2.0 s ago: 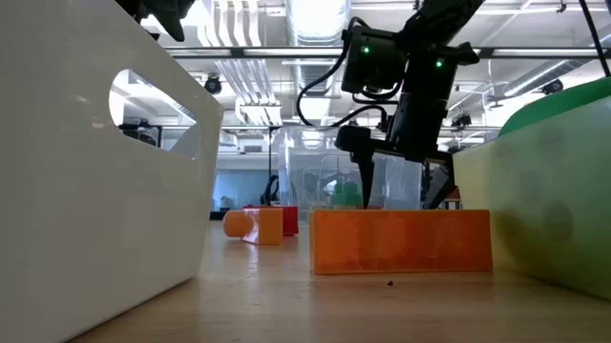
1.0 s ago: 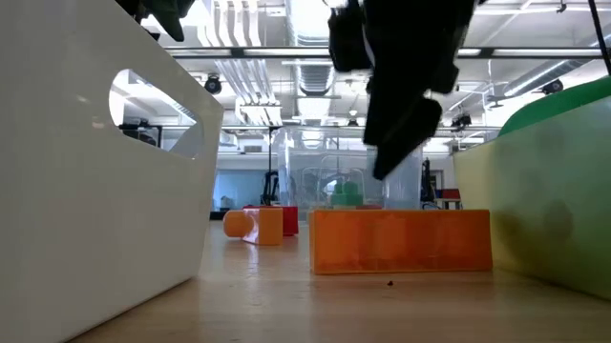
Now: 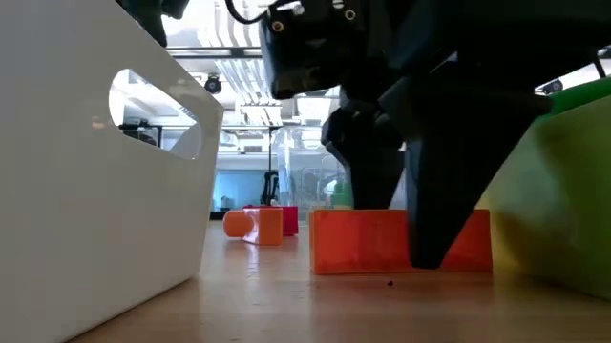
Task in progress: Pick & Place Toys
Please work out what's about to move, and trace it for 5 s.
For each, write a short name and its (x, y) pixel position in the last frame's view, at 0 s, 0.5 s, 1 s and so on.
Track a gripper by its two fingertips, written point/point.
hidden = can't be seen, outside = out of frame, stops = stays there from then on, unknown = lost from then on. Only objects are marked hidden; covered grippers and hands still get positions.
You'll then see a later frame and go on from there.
long orange block: (400, 242) (401, 239) (390, 137) (418, 2) (387, 30) (357, 57) (350, 99) (349, 144) (349, 158) (358, 172) (363, 180)
robot's left gripper: (152, 73)/(161, 44) (141, 73)/(148, 44) (138, 66)/(145, 36) (137, 63)/(142, 33) (137, 63)/(143, 32) (136, 64)/(144, 33) (136, 64)/(144, 33) (137, 64)/(144, 33) (131, 73)/(139, 45) (130, 80)/(139, 52) (131, 79)/(141, 52)
robot's right gripper: (428, 258)/(370, 241) (423, 246)/(399, 239) (409, 146)/(388, 154) outside/(424, 6) (393, 19)/(405, 30) (356, 60)/(371, 67) (343, 105)/(357, 110) (339, 146)/(354, 148) (342, 162)/(356, 163) (360, 182)/(374, 181) (356, 188)/(371, 188)

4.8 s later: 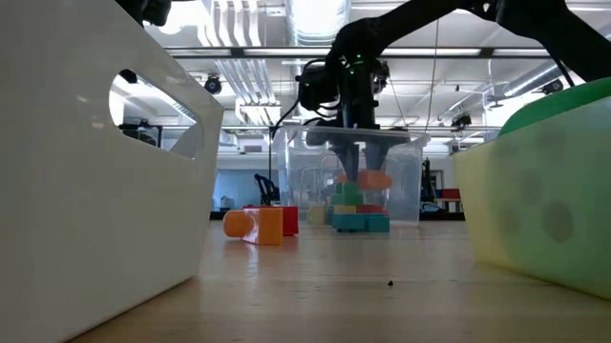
long orange block: (364, 180) (363, 181) (369, 188) (375, 196) (381, 203) stops
robot's left gripper: (131, 79)/(140, 52) (132, 79)/(141, 51) (132, 79)/(141, 51) (132, 79)/(141, 51) (141, 94)/(162, 76) (144, 127)/(171, 123) (129, 160)/(159, 163) (119, 196)/(150, 198) (120, 207)/(150, 208) (120, 223)/(148, 226) (132, 222)/(149, 224)
robot's right gripper: (356, 186)/(370, 185) (354, 187)/(368, 186) (343, 185)/(374, 185) (343, 185)/(376, 184) (340, 126)/(370, 134) (371, 25)/(396, 48) (405, 13)/(429, 37) (408, 25)/(430, 47) (405, 22)/(427, 45) stops

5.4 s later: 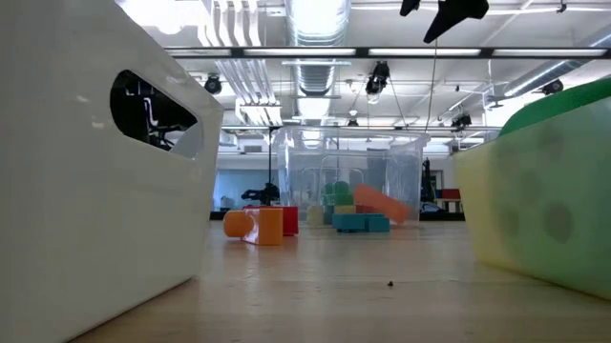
robot's left gripper: (130, 223)/(152, 224) (135, 220)/(169, 219) (137, 225)/(159, 226) (140, 225)/(155, 226) (141, 212)/(157, 210) (187, 147)/(199, 134) outside outside outside outside outside
robot's right gripper: (403, 17)/(425, 43) (403, 17)/(425, 43) (403, 16)/(425, 43) (404, 14)/(425, 42) (404, 14)/(425, 41) outside/(388, 12) outside outside outside outside outside

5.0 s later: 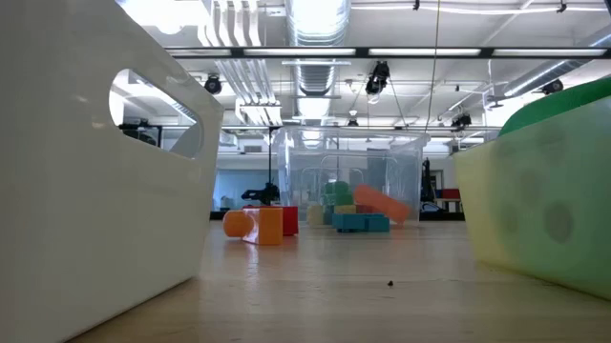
long orange block: (381, 203) (381, 203) (381, 203) (381, 203) (381, 203) (381, 203) (381, 203) (381, 203) (381, 203) (369, 198) (375, 208)
yellow block: hidden hidden hidden hidden hidden (368, 122) (368, 129) (365, 148) (360, 162) (351, 175) (349, 184)
green block: (338, 194) (338, 194) (338, 194) (338, 194) (338, 194) (338, 194) (338, 194) (338, 194) (338, 194) (321, 194) (306, 196)
robot's left gripper: outside outside outside (228, 7)/outside (201, 49)/(219, 7) stops
robot's right gripper: outside outside outside outside (354, 67)/(358, 71) (363, 125)/(368, 128) (357, 132)/(362, 135) (366, 137)/(372, 139) (352, 156)/(355, 158) (345, 173)/(351, 175) (335, 177)/(342, 179)

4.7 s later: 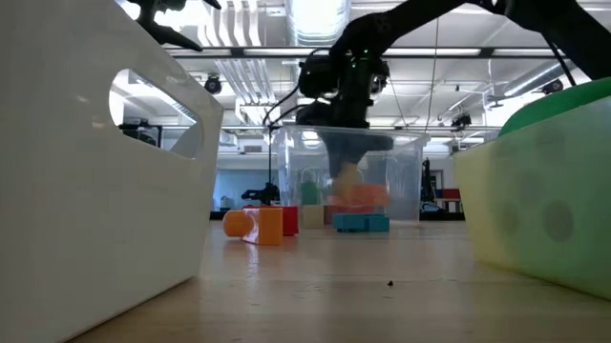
long orange block: (362, 195) (384, 216) (384, 216) (384, 216) (384, 216) (385, 216) (386, 216) (388, 216) (375, 212) (360, 209) (348, 211)
yellow block: (347, 181) (349, 186) (350, 189) (352, 195) (352, 198) (355, 199) (358, 202) (358, 206) (345, 206) (329, 206) (318, 209)
clear plastic bin: (349, 176) (349, 176) (349, 176) (349, 176) (349, 176) (348, 176) (347, 175) (347, 175) (332, 176) (316, 177) (306, 178)
green block: (309, 194) (304, 196) (304, 196) (304, 196) (304, 196) (304, 198) (305, 199) (305, 199) (295, 199) (284, 199) (279, 201)
robot's left gripper: (201, 48)/(218, 7) (201, 48)/(218, 7) (201, 48)/(218, 7) (201, 48)/(218, 7) (201, 48)/(218, 7) (200, 46)/(217, 5) (199, 48)/(215, 6) (196, 48)/(212, 6) (195, 47)/(210, 4) (193, 45)/(208, 0) (192, 43)/outside
robot's right gripper: (336, 177)/(342, 179) (340, 182)/(347, 184) (340, 185)/(346, 187) (334, 182)/(352, 188) (327, 179)/(357, 189) (339, 97)/(361, 117) (373, 101)/(417, 124) (345, 176)/(393, 190) (309, 197)/(350, 200) (321, 210)/(342, 204) (329, 211)/(350, 207)

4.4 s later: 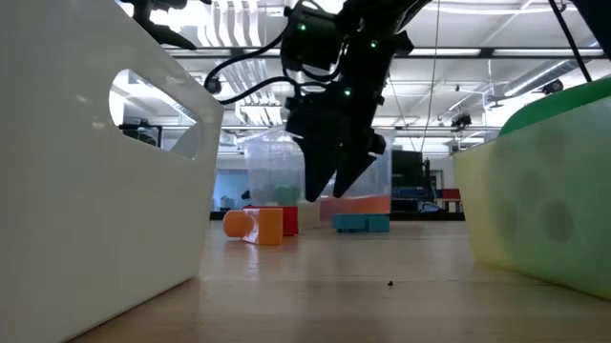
long orange block: (362, 209) (350, 210) (339, 212) (329, 213) stops
yellow block: (331, 206) (320, 209) (309, 211) (300, 213) stops
small teal block: (350, 223) (350, 223) (350, 223) (350, 223) (350, 223) (350, 223) (352, 223) (355, 223) (357, 211) (358, 144) (329, 74)
clear plastic bin: (318, 177) (308, 178) (297, 178) (289, 178) stops
green block: (285, 198) (280, 201) (275, 203) stops
robot's right gripper: (314, 208)/(340, 204) (330, 211)/(350, 207) (328, 183)/(337, 182) (352, 201)/(332, 189) (364, 223)/(338, 210) (359, 221)/(337, 212) (368, 228)/(347, 222) (357, 227)/(350, 224) (358, 220)/(354, 220) (364, 142)/(361, 150) (327, 71)/(331, 80)

